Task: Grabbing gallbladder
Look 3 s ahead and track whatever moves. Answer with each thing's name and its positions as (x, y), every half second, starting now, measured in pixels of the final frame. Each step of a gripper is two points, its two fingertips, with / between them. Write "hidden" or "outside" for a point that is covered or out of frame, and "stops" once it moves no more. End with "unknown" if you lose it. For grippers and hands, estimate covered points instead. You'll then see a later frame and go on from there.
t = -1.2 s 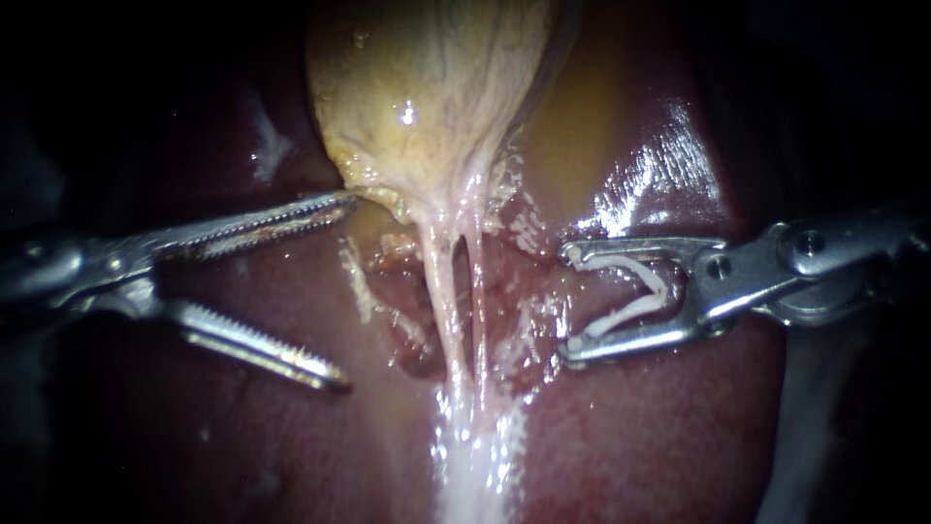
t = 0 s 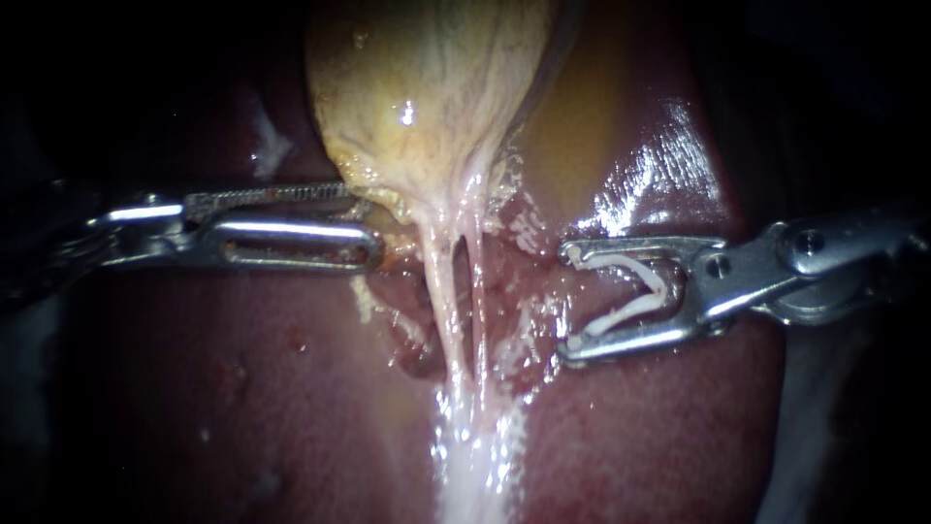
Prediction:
yellow gallbladder: (432, 90) (433, 87) (433, 83) (431, 86) (421, 94) stops
left gripper: (354, 189)/(381, 249) (373, 182)/(396, 218) (407, 178)/(417, 189) (399, 190)/(409, 200) (371, 206)/(379, 216) (352, 191)/(359, 202) (359, 193)/(366, 205)

